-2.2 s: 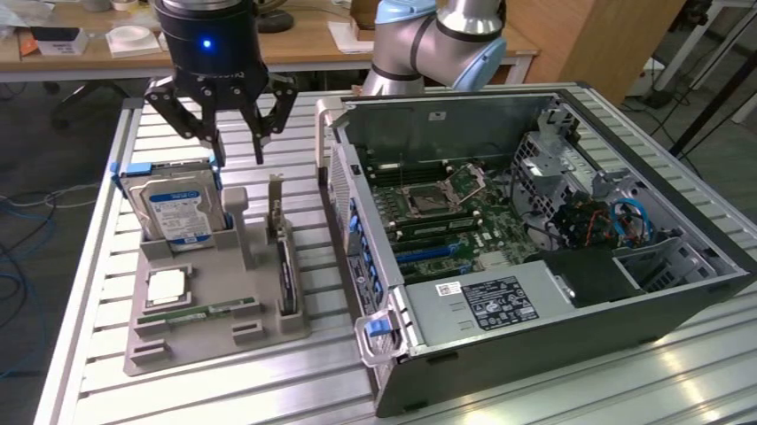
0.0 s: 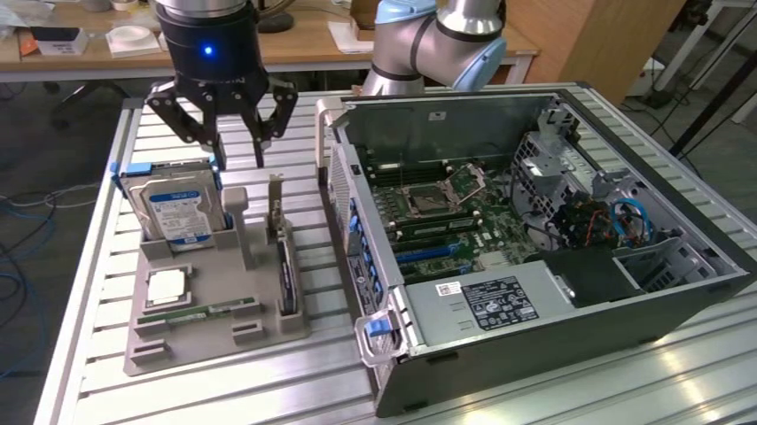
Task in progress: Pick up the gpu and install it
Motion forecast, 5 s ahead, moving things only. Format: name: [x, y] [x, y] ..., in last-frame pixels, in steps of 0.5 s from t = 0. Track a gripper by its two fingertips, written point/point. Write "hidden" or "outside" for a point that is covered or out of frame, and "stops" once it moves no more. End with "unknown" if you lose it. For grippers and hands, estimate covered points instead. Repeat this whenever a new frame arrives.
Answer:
gripper: [257, 160]/[223, 161] [257, 161]/[223, 162] [257, 161]/[224, 163] [257, 162]/[224, 164] [258, 163]/[224, 165] [258, 164]/[224, 166] [259, 165]/[225, 167] [262, 166]/[229, 167] [266, 166]/[233, 168] stops

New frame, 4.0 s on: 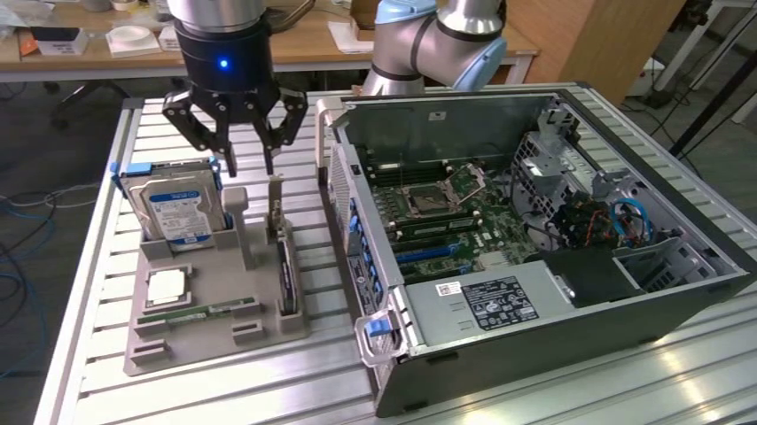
gripper: [266, 166]/[233, 168] [270, 167]/[237, 169] [271, 168]/[238, 170] [272, 169]/[240, 171] [274, 170]/[241, 172] [275, 172]/[242, 173] [276, 173]/[243, 174] stops

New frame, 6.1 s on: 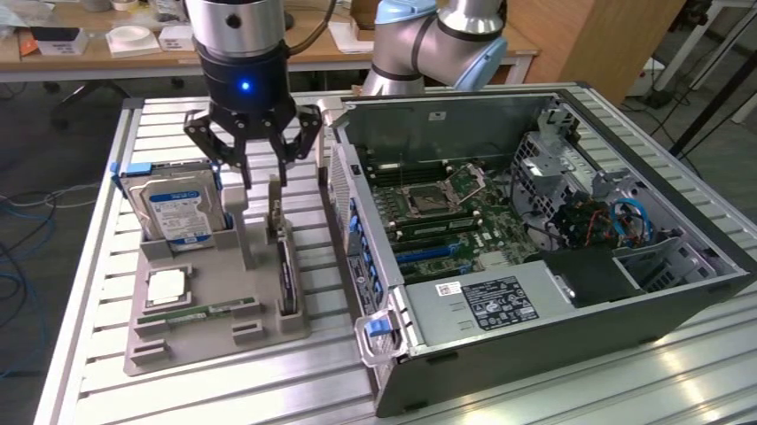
gripper: [280, 179]/[248, 180] [280, 179]/[249, 181] [281, 180]/[249, 182] [281, 180]/[249, 182] [281, 180]/[249, 182] [284, 185]/[252, 187] [285, 190]/[254, 192] [286, 194]/[255, 196] [286, 196]/[255, 198] stops

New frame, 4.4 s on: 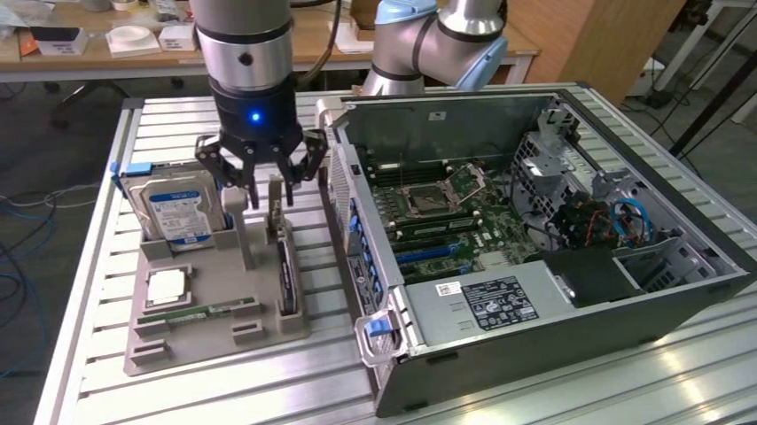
gripper: [286, 198]/[255, 200] [286, 200]/[256, 202] [287, 203]/[256, 205] [287, 205]/[257, 207] [287, 208]/[257, 211] [288, 211]/[257, 213] [293, 212]/[263, 215] [297, 213]/[266, 215] [298, 217]/[268, 220] [299, 225]/[269, 227] [300, 233]/[270, 235]

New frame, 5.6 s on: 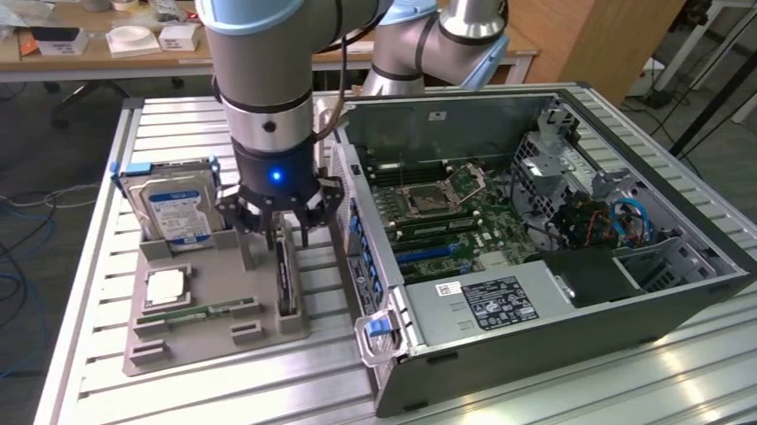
gripper: [301, 239]/[270, 241] [300, 242]/[271, 245] [299, 247]/[270, 249] [297, 251]/[268, 254] [296, 255]/[267, 258] [296, 257]/[267, 260] stops

